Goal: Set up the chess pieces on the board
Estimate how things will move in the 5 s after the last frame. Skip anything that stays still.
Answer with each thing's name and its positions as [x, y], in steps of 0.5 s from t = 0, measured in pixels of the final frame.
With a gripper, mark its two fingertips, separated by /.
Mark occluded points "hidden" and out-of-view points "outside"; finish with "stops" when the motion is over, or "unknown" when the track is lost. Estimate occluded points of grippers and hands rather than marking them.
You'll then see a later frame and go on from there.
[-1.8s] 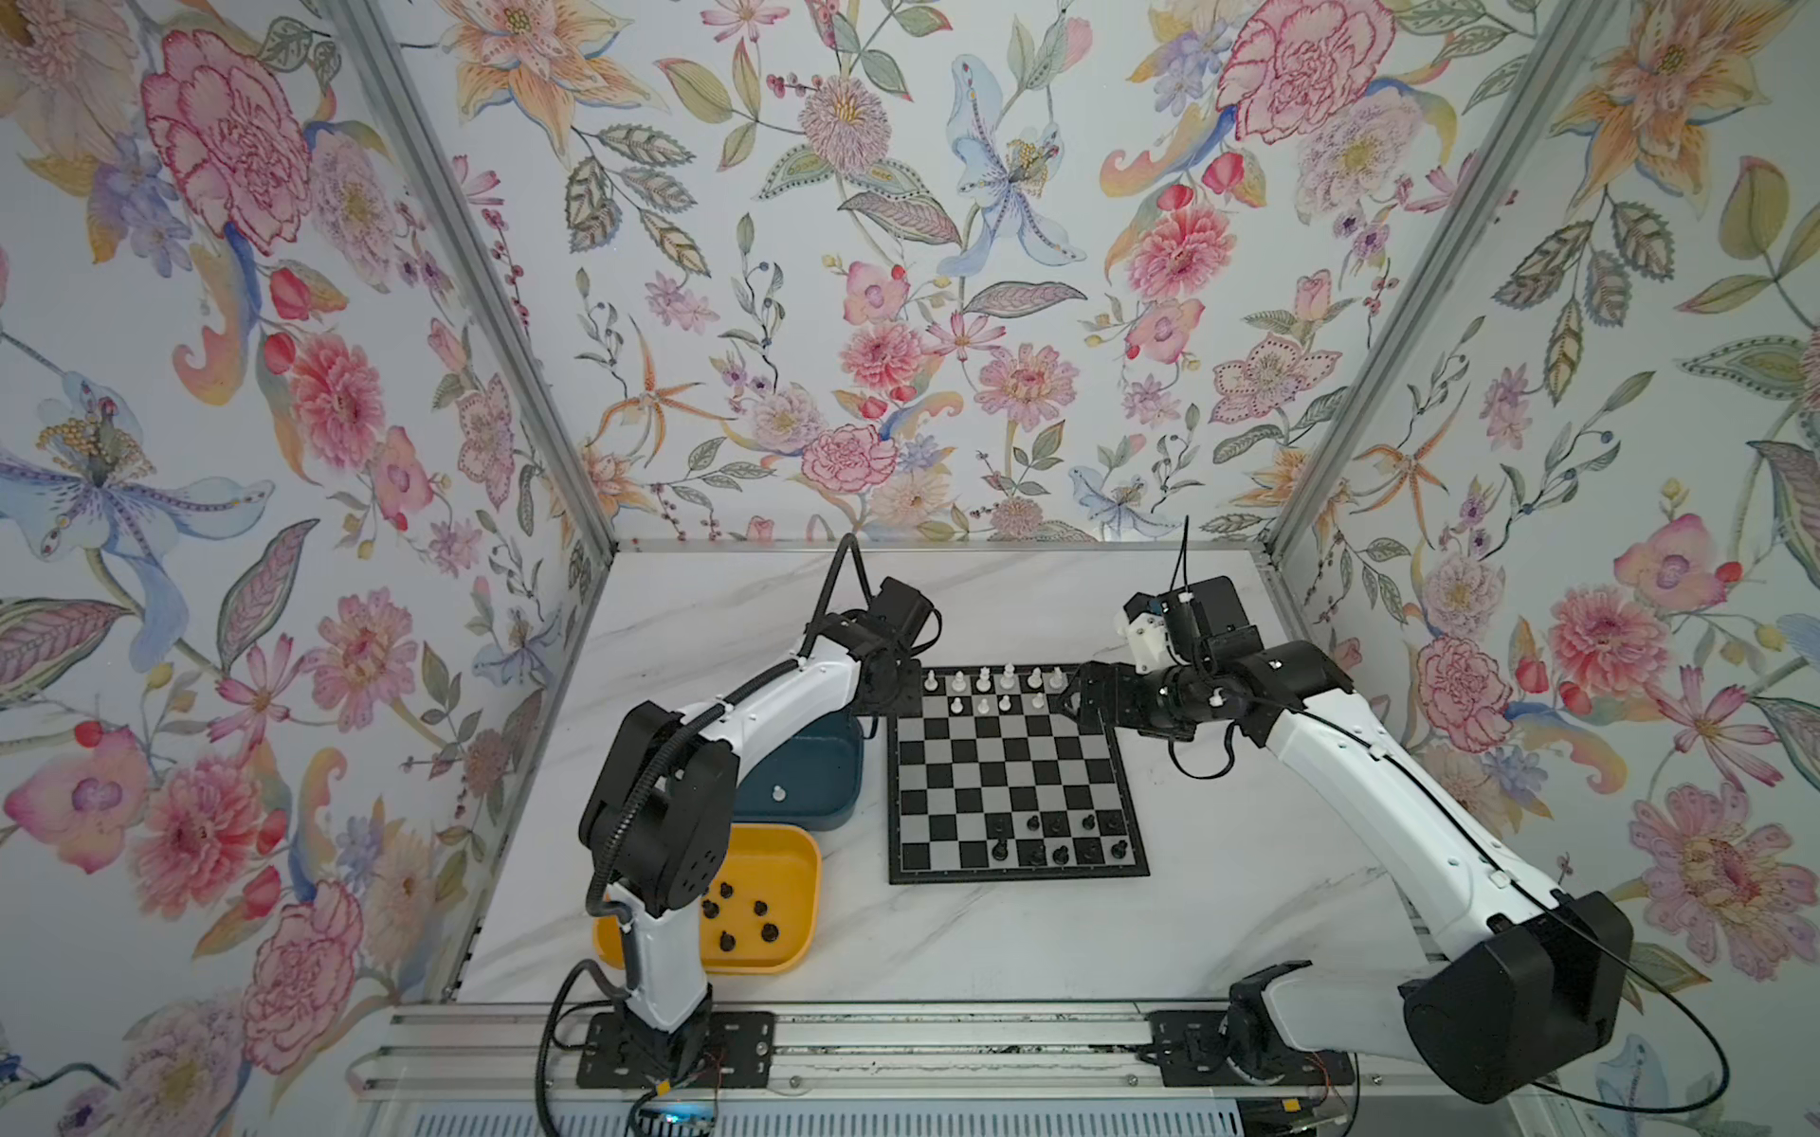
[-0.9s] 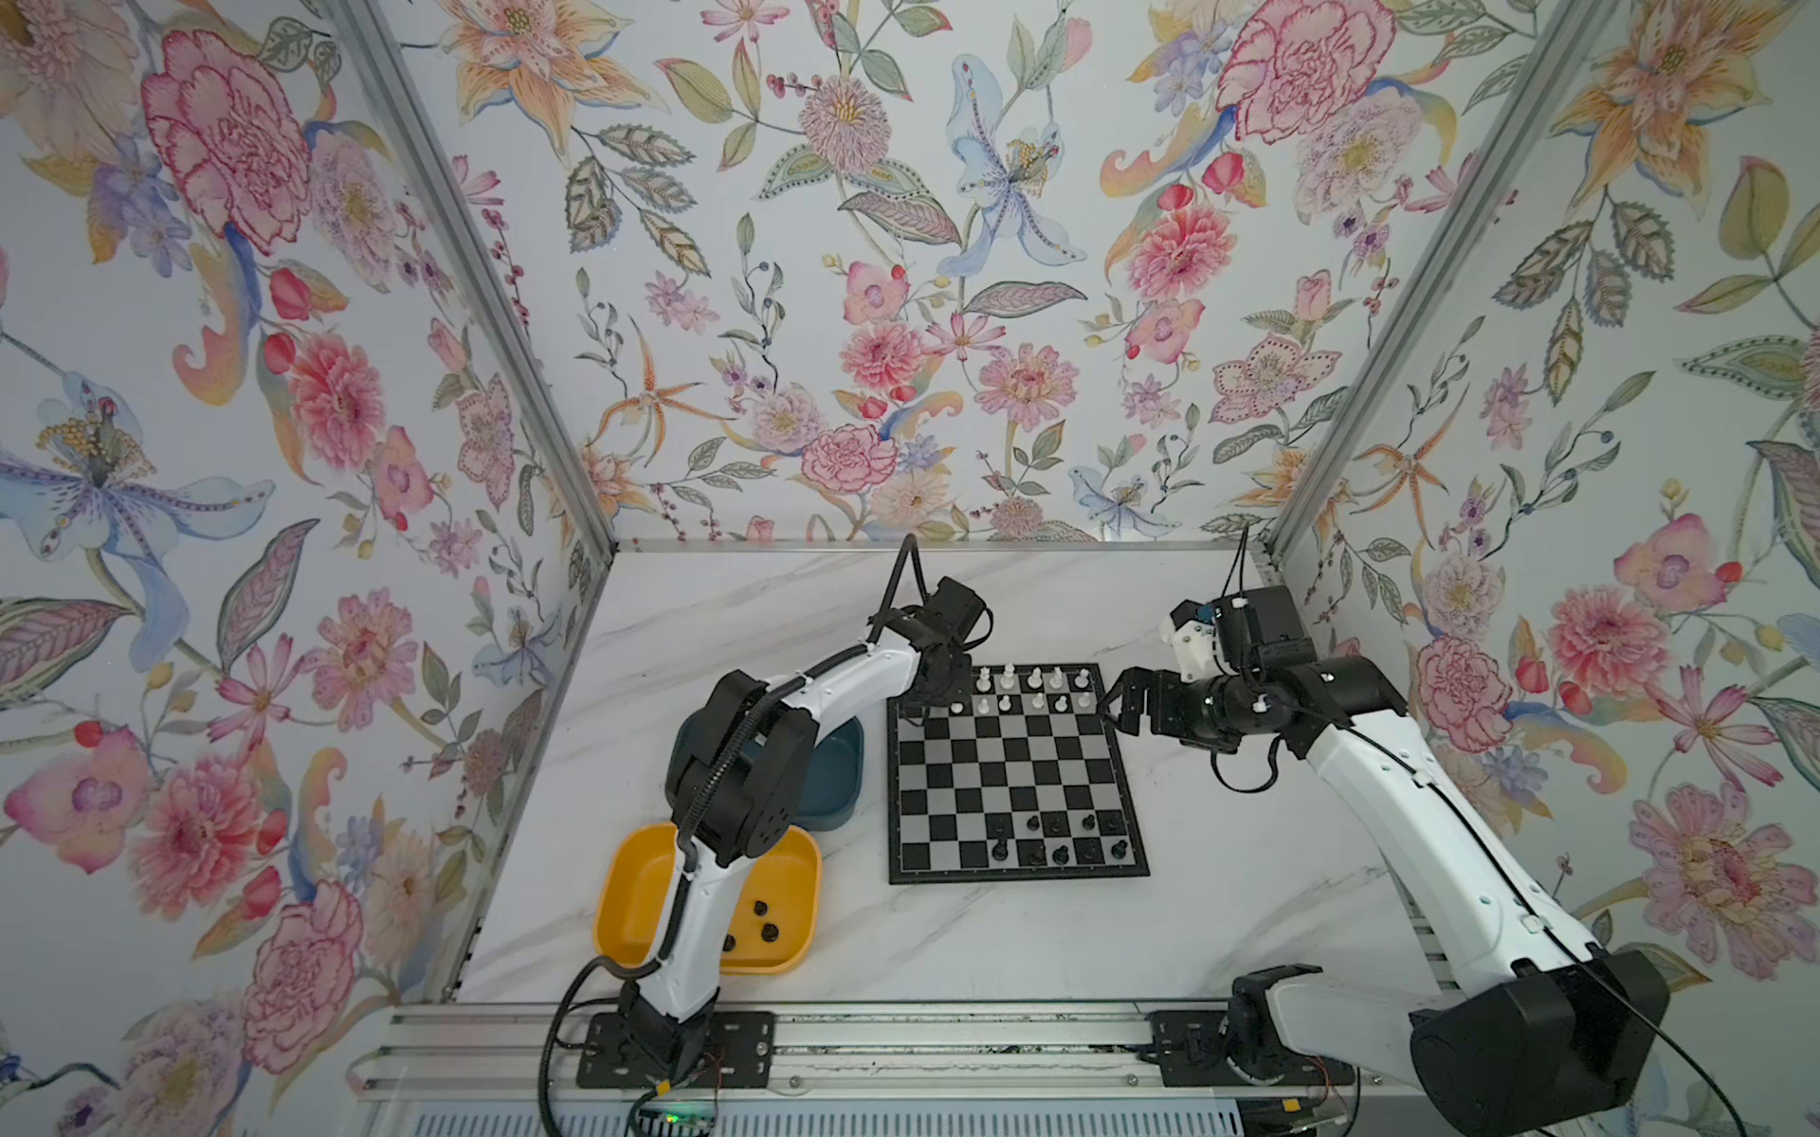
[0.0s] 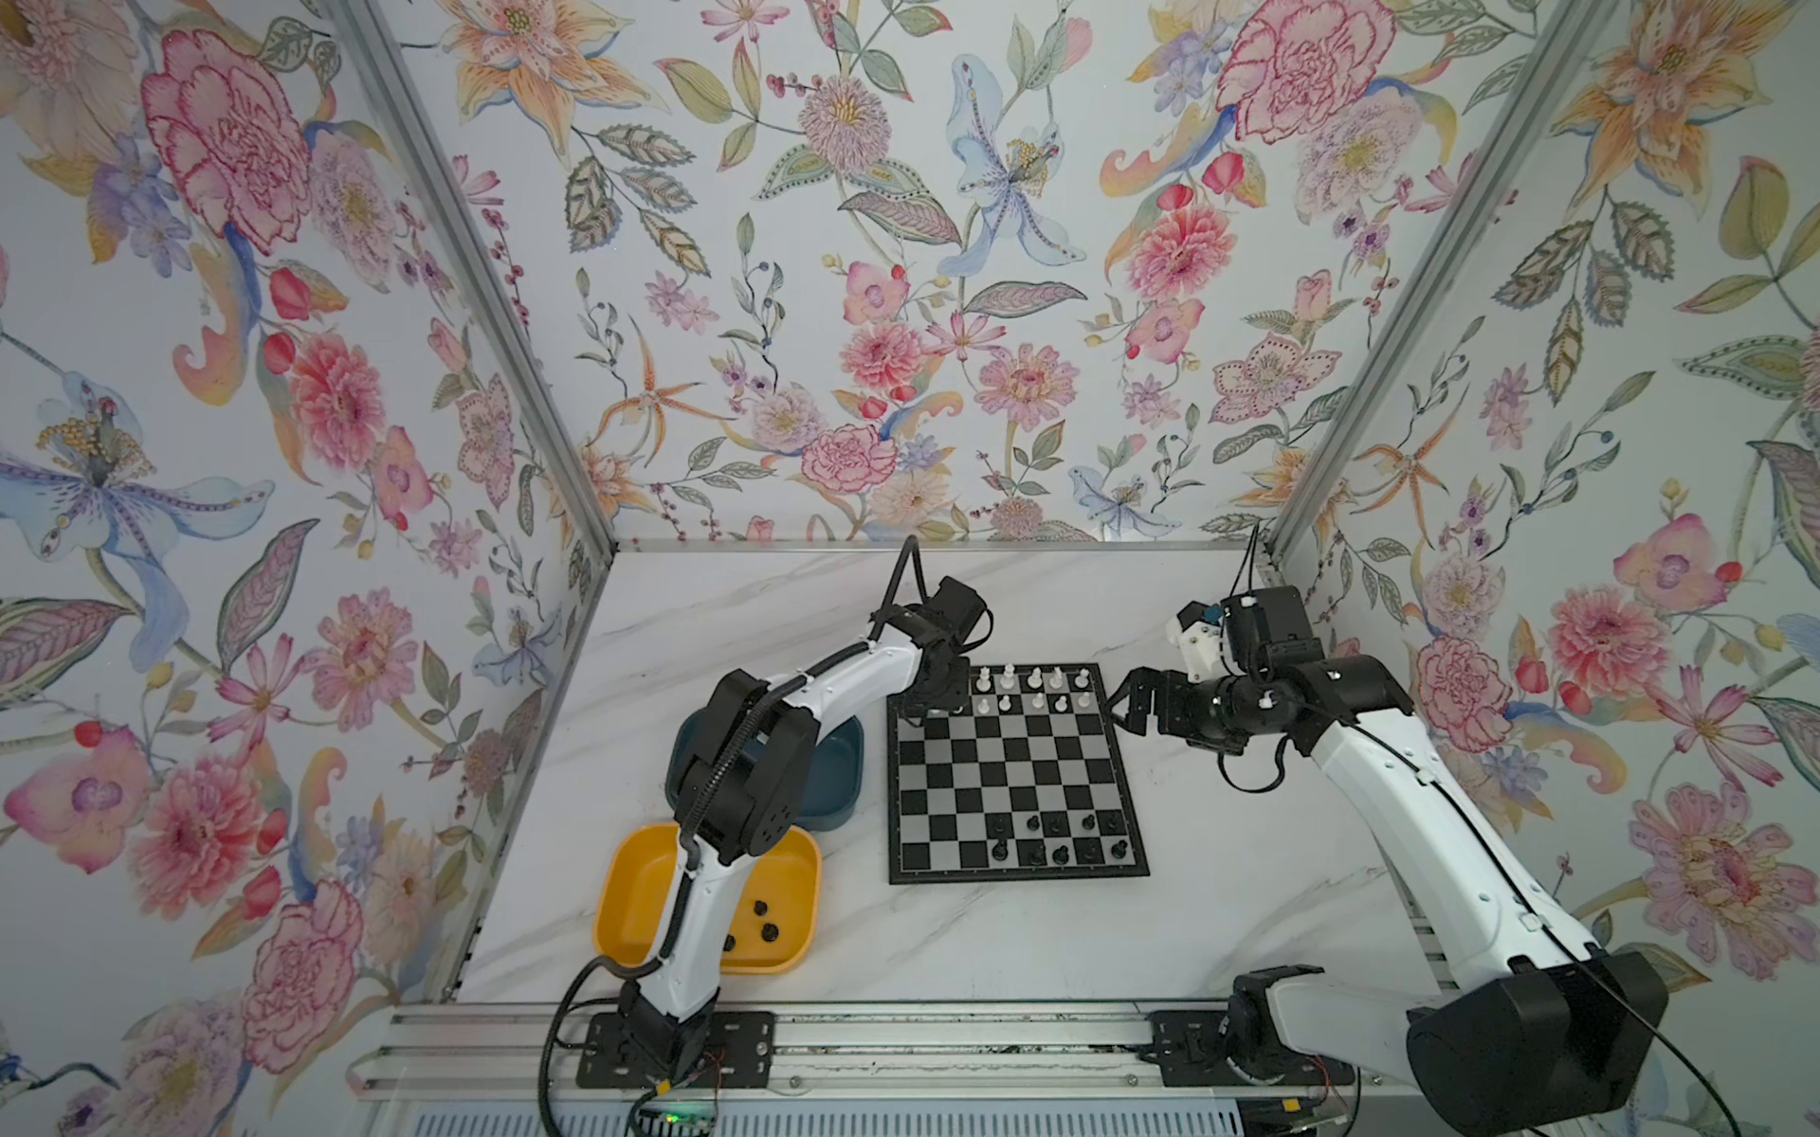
robot's left gripper: [930, 697]/[954, 694] [908, 664]/[933, 659] [774, 761]/[801, 753] [771, 783]/[795, 774] [776, 790]/[796, 783] [780, 791]/[789, 788] [785, 775]/[789, 773] [816, 704]/[820, 703] [898, 700]/[903, 699] [909, 700]/[913, 699] [915, 698]/[919, 698]
robot's right gripper: [1105, 711]/[1170, 727] [1099, 711]/[1162, 727] [1049, 708]/[1110, 717] [1029, 699]/[1090, 707] [1029, 696]/[1091, 704] [1028, 697]/[1090, 706] [1028, 696]/[1090, 705] [1029, 695]/[1091, 705] [1051, 699]/[1114, 710] [1073, 696]/[1136, 711] [1078, 693]/[1141, 709]

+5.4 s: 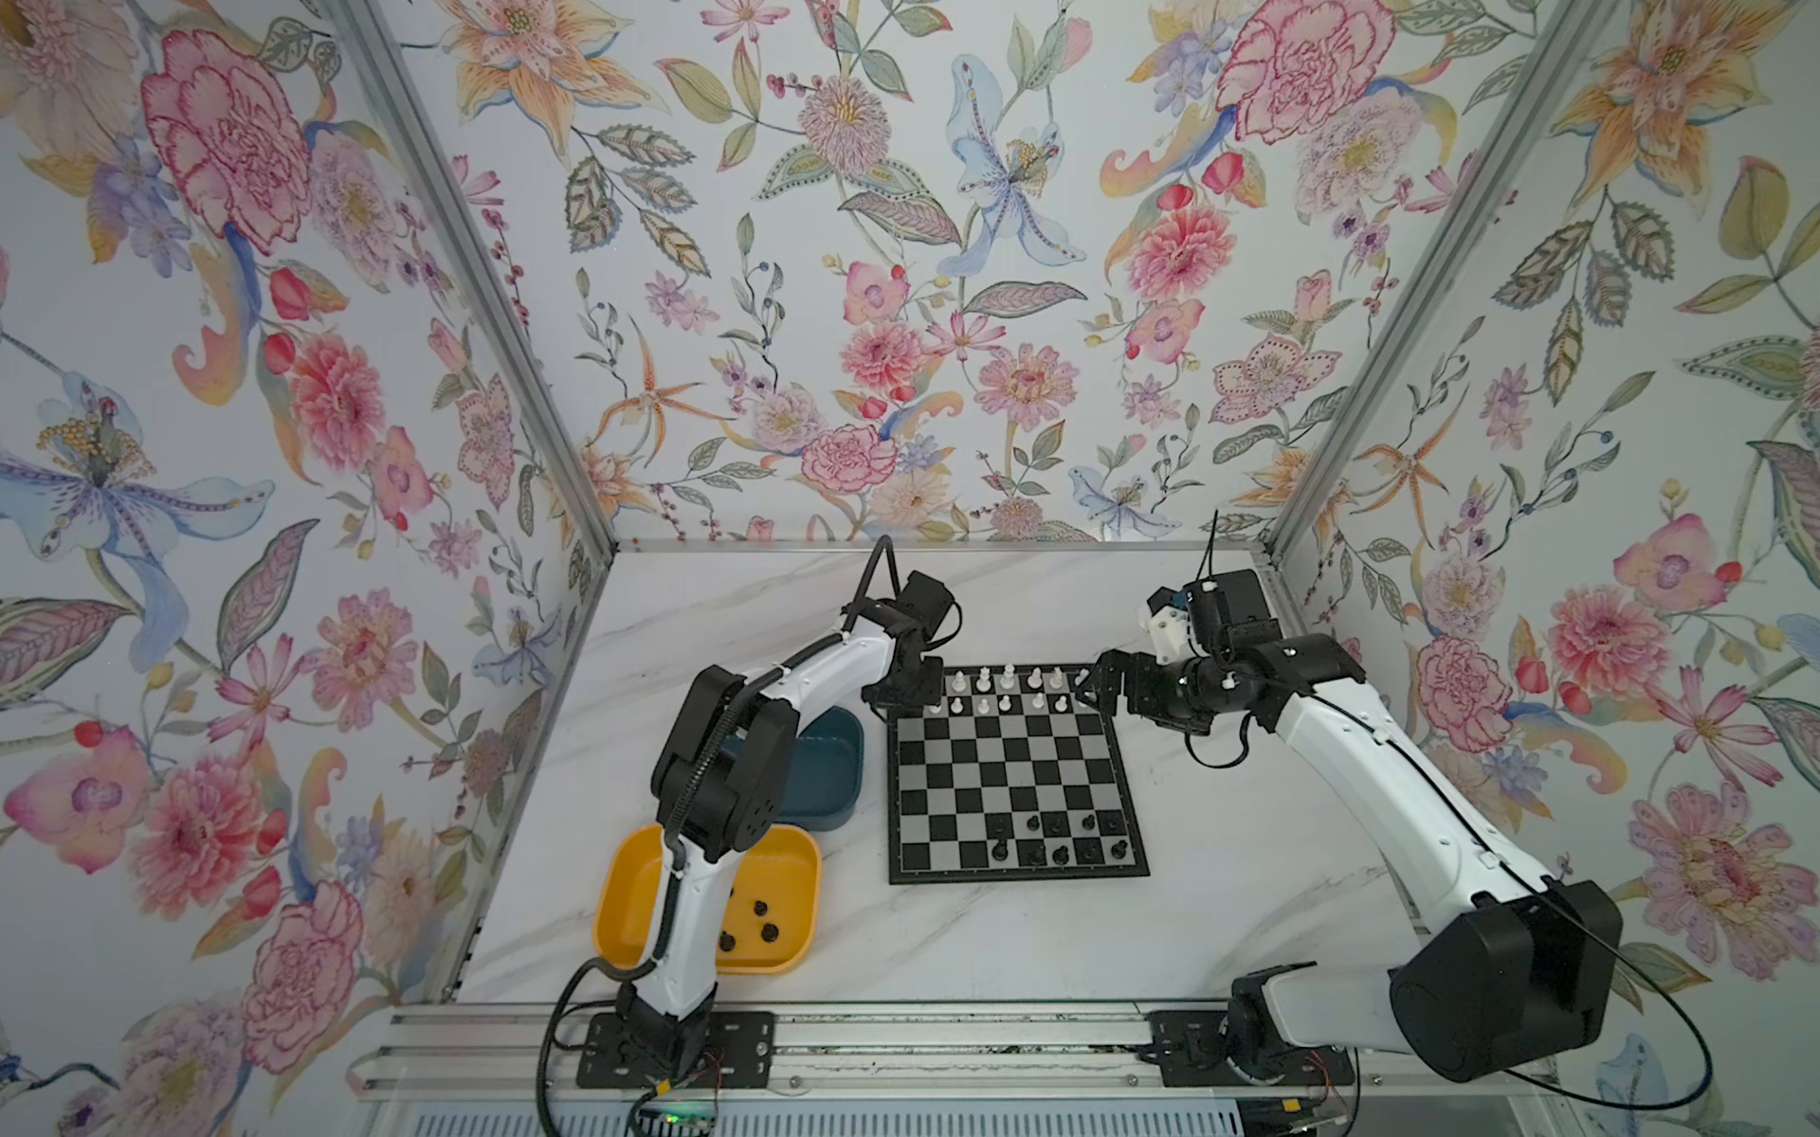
teal tray: [768, 767] [768, 767] [768, 767] [768, 767] [768, 767] [768, 767] [778, 695] [787, 636] stops
robot's left gripper: [913, 700]/[920, 699] [909, 702]/[921, 700] [907, 706]/[921, 704] [908, 691]/[929, 689] [827, 650]/[848, 645] [770, 750]/[790, 742] [777, 650]/[793, 643] [777, 571]/[796, 563] [727, 639]/[751, 626] [730, 785]/[755, 769] [747, 824]/[771, 807]
robot's right gripper: [1078, 693]/[1141, 710] [1078, 693]/[1141, 710] [1078, 693]/[1141, 710] [1080, 695]/[1143, 712] [1078, 694]/[1141, 711] [1050, 675]/[1111, 689] [1045, 664]/[1107, 680] [1037, 636]/[1100, 654] [1028, 641]/[1089, 656] [1012, 670]/[1069, 682] [1017, 685]/[1074, 695]

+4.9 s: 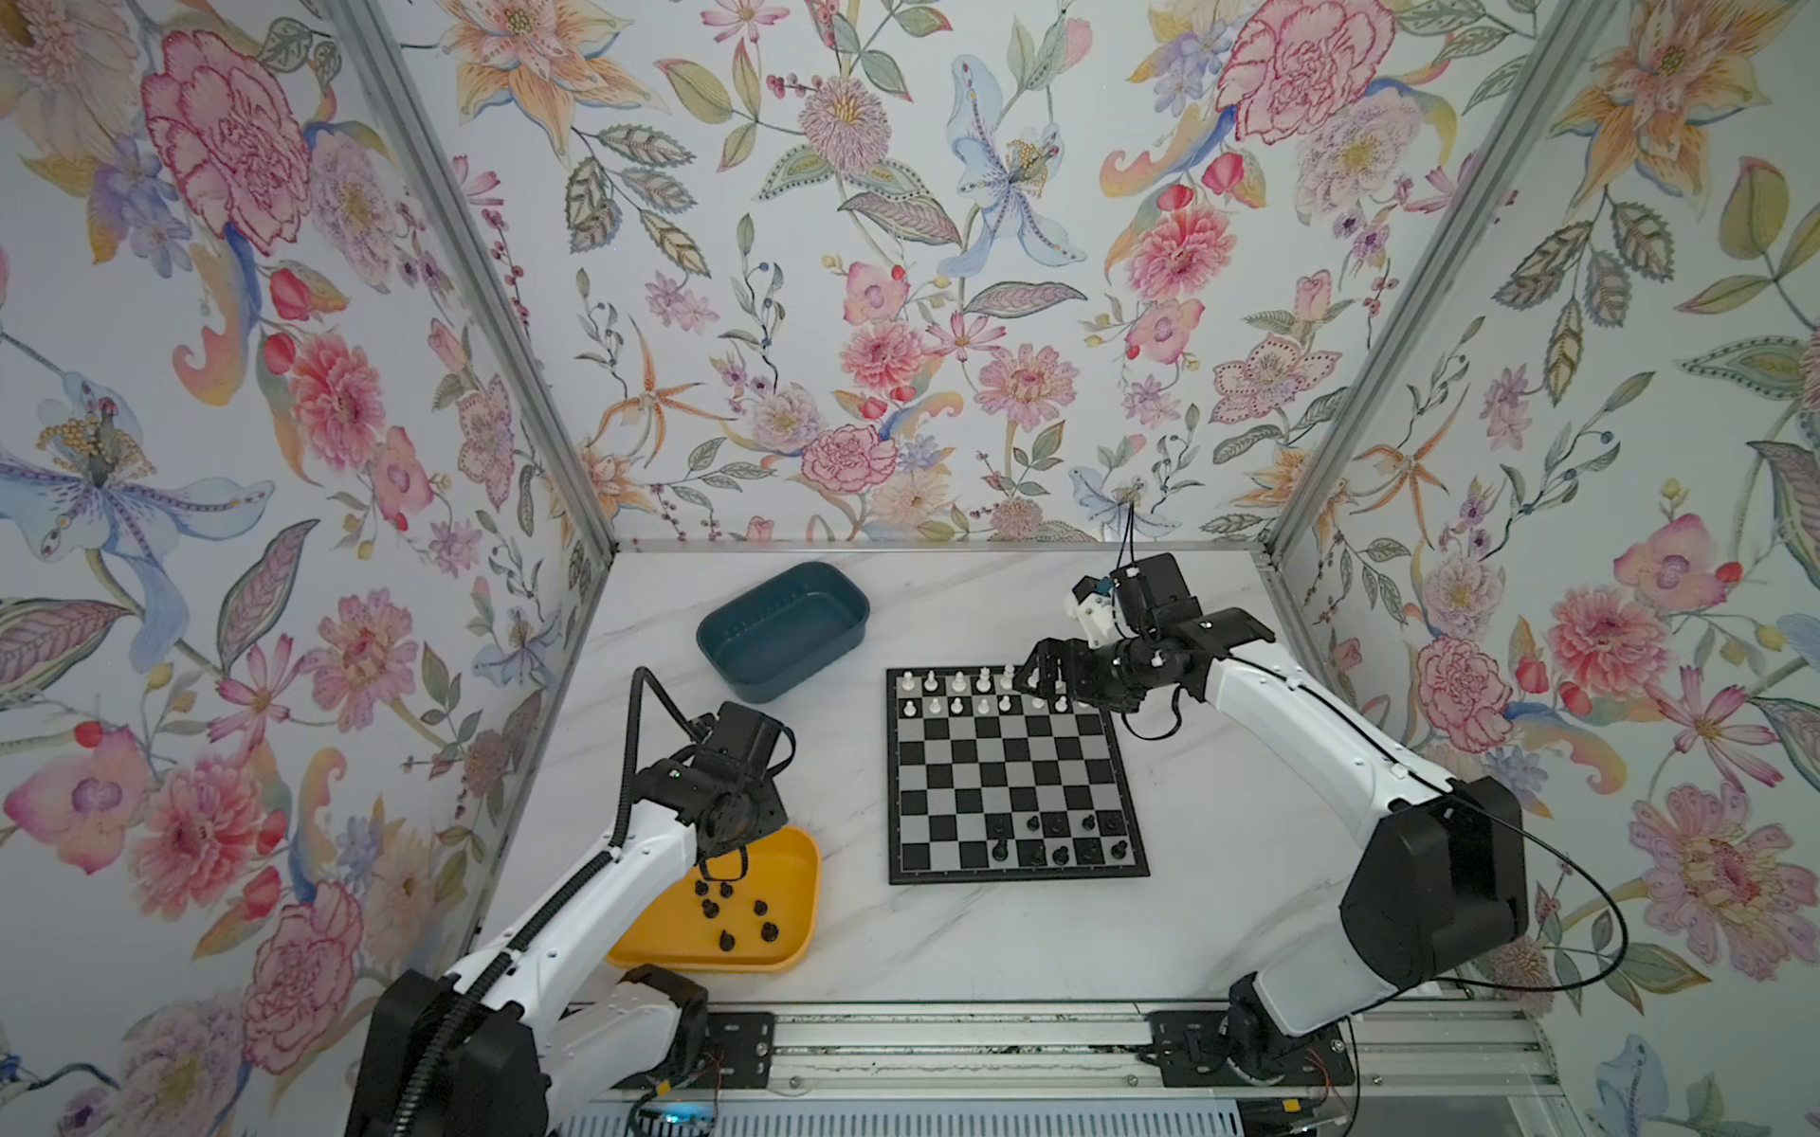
yellow tray: [708, 898] [704, 888] [702, 884] [702, 884] [703, 884] [704, 880] [705, 878] [706, 878] [708, 876] [718, 866] [736, 852]
black chess piece: [759, 907] [751, 901] [748, 898] [748, 898] [748, 898] [750, 894] [751, 893] [752, 892] [755, 888] [768, 872] [779, 843]
black chess piece: [725, 890] [721, 873] [719, 867] [719, 867] [719, 867] hidden hidden hidden hidden [737, 850] [740, 837]
robot's left gripper: [745, 825]/[769, 809] [749, 824]/[773, 808] [749, 822]/[773, 806] [743, 826]/[768, 809] [745, 829]/[766, 814] [744, 838]/[764, 825] [741, 841]/[762, 828] [746, 849]/[767, 836] [753, 847]/[773, 835] [760, 841]/[780, 831] [781, 796]/[800, 788]

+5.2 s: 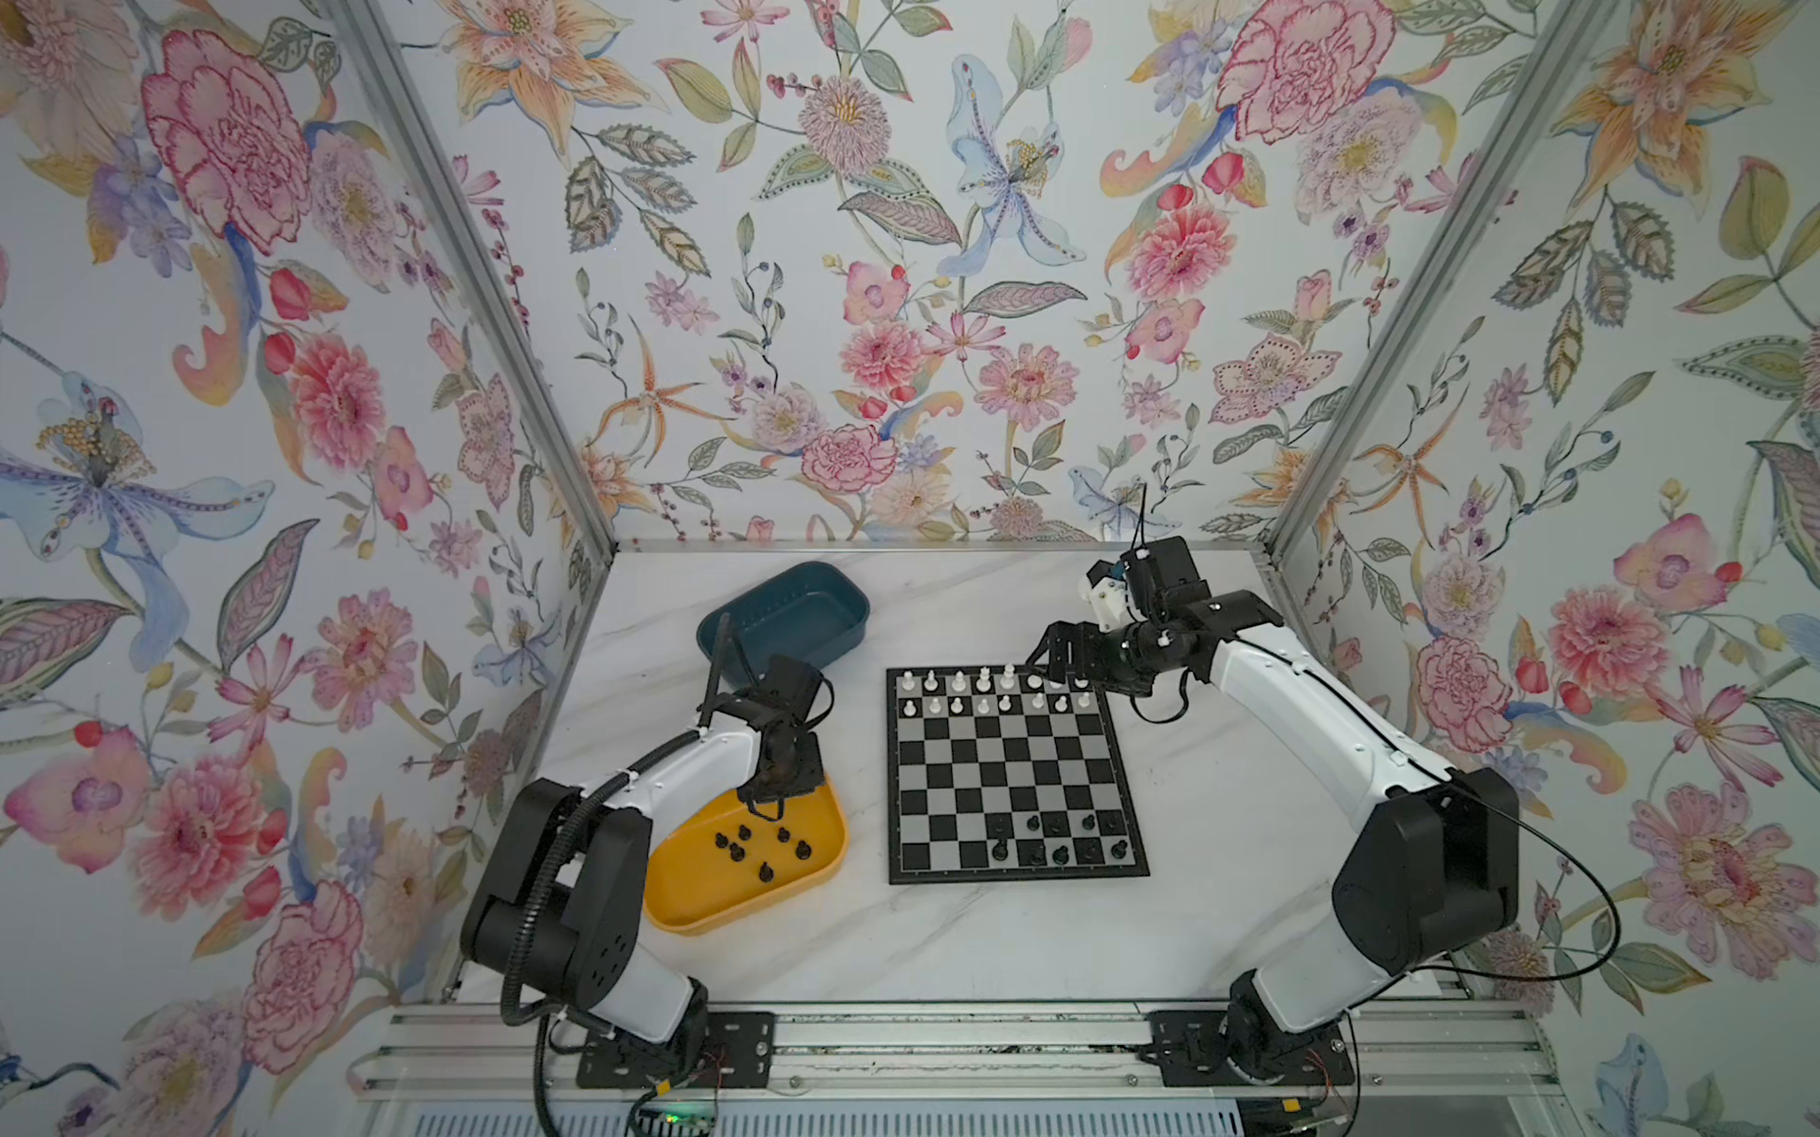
robot's left gripper: [788, 785]/[806, 778] [792, 765]/[812, 757] [776, 776]/[799, 766] [771, 815]/[793, 806] [776, 814]/[794, 806] [779, 821]/[796, 814] [782, 826]/[795, 821] [789, 811]/[795, 809] [789, 791]/[794, 789] [816, 740]/[822, 739] [913, 787]/[918, 787]
robot's right gripper: [1027, 667]/[1087, 678] [1009, 643]/[1067, 655] [996, 647]/[1054, 655] [991, 665]/[1051, 670] [1003, 675]/[1064, 680] [1007, 677]/[1069, 682] [1008, 680]/[1070, 685] [1008, 680]/[1070, 686] [1010, 683]/[1073, 690] [1026, 697]/[1090, 704] [1068, 736]/[1134, 743]

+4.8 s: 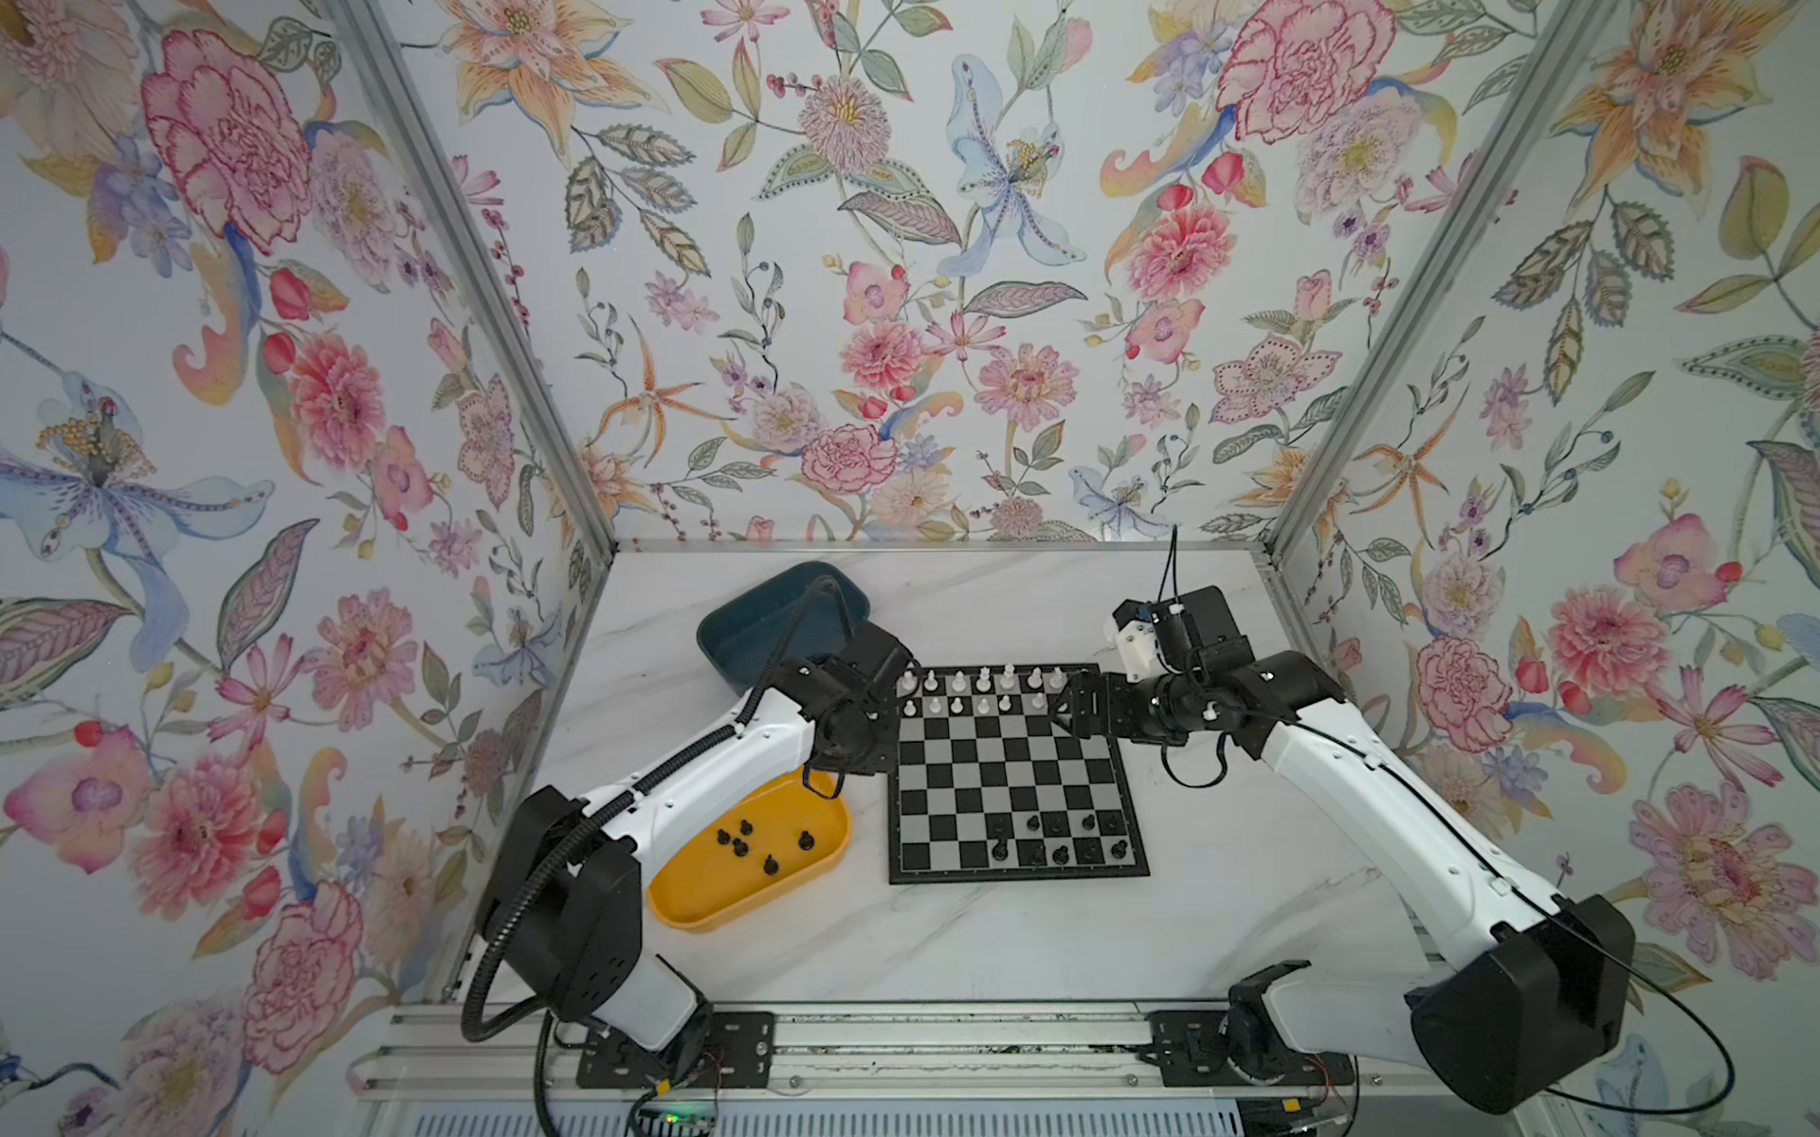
robot's left gripper: [873, 757]/[878, 757] [955, 805]/[960, 806] [968, 816]/[973, 817] [975, 822]/[980, 823] [976, 819]/[991, 820] [965, 801]/[984, 802] [838, 766]/[863, 762] [741, 828]/[767, 818] stops
robot's right gripper: [1050, 714]/[1115, 721] [1091, 759]/[1158, 768] [1112, 767]/[1180, 779] [1117, 770]/[1184, 783] [1118, 775]/[1186, 788] [1118, 774]/[1186, 787] [1083, 746]/[1150, 754] [1023, 718]/[1087, 720] [1002, 710]/[1066, 713] stops

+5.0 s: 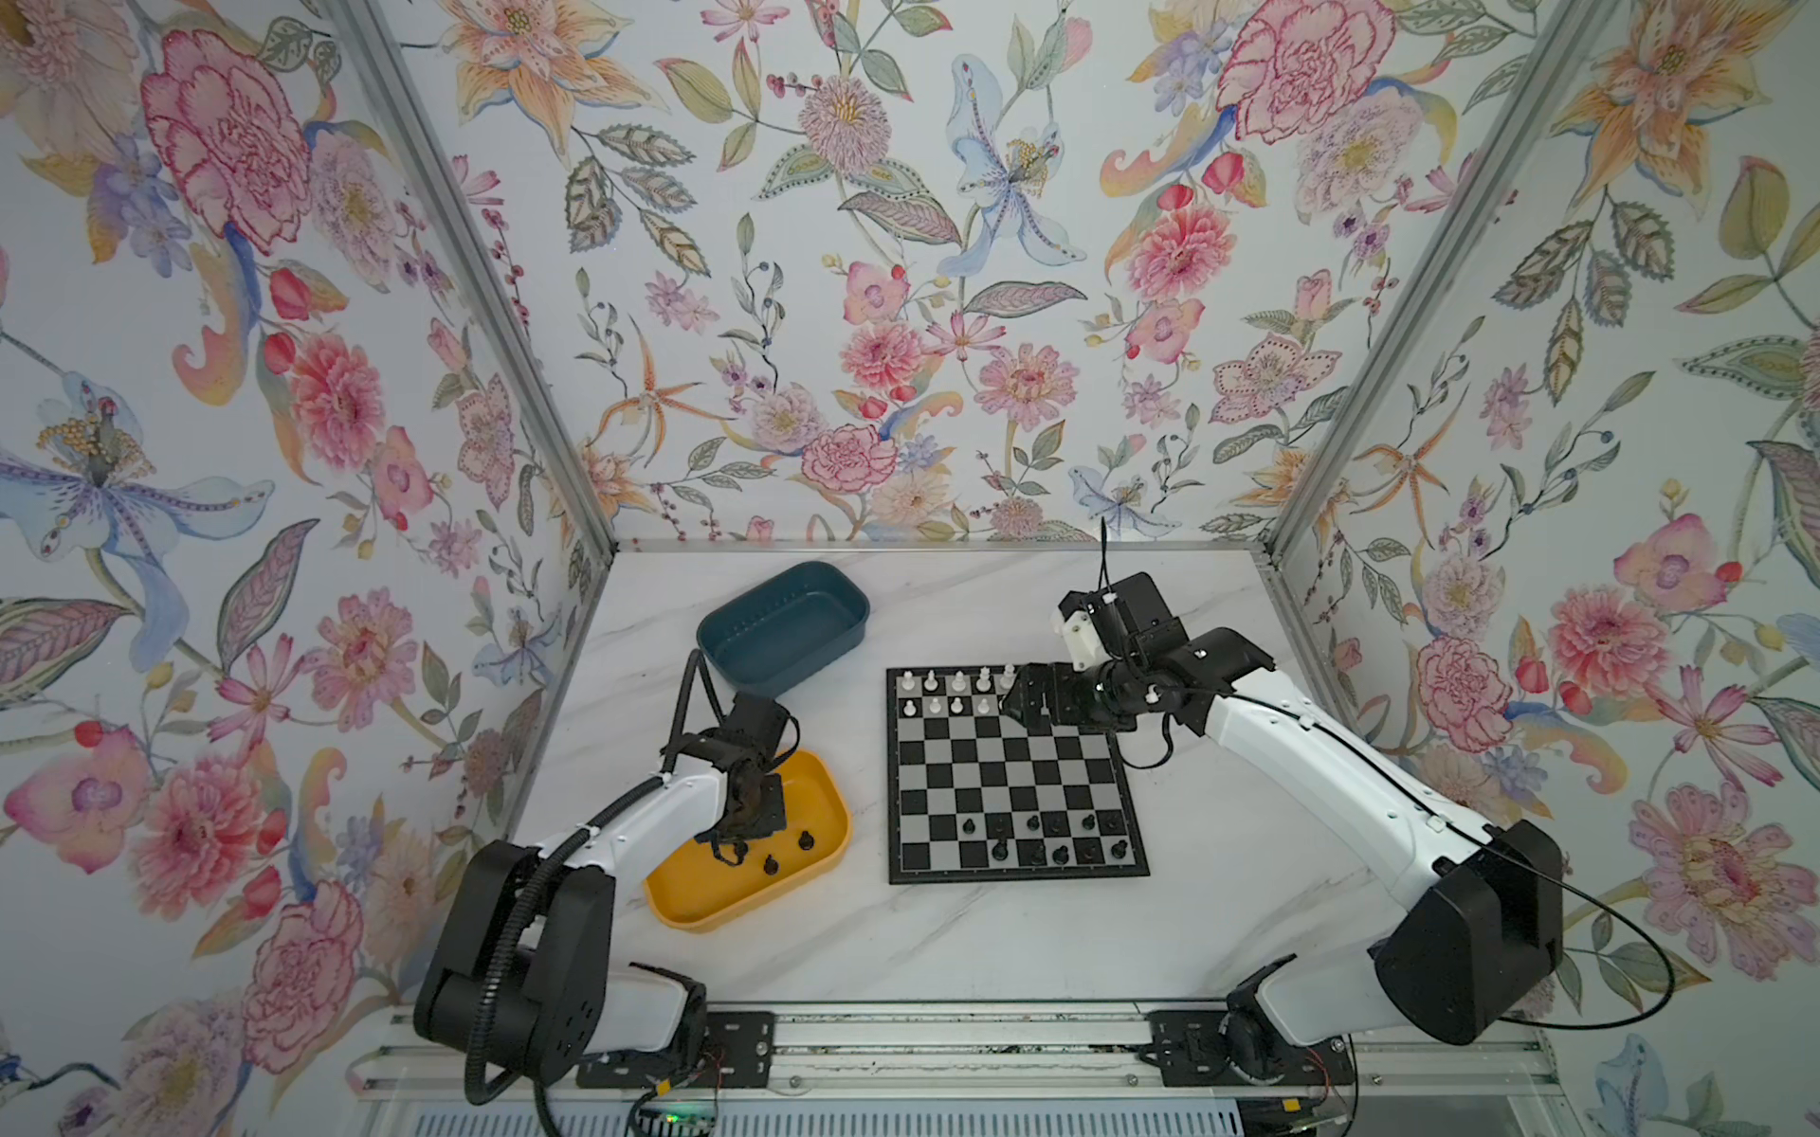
robot's left gripper: [744, 826]/[761, 819] [746, 828]/[760, 823] [751, 824]/[756, 822] [761, 787]/[766, 786] [829, 769]/[834, 768] [924, 808]/[930, 807] [949, 826]/[955, 825] [948, 828]/[955, 828] [943, 830]/[958, 831] [942, 829]/[960, 829] [935, 809]/[958, 809]
robot's right gripper: [1005, 707]/[1070, 711] [1008, 704]/[1073, 709] [1008, 705]/[1074, 710] [1008, 706]/[1073, 711] [1030, 731]/[1096, 735] [1070, 782]/[1137, 782] [1091, 802]/[1159, 803] stops

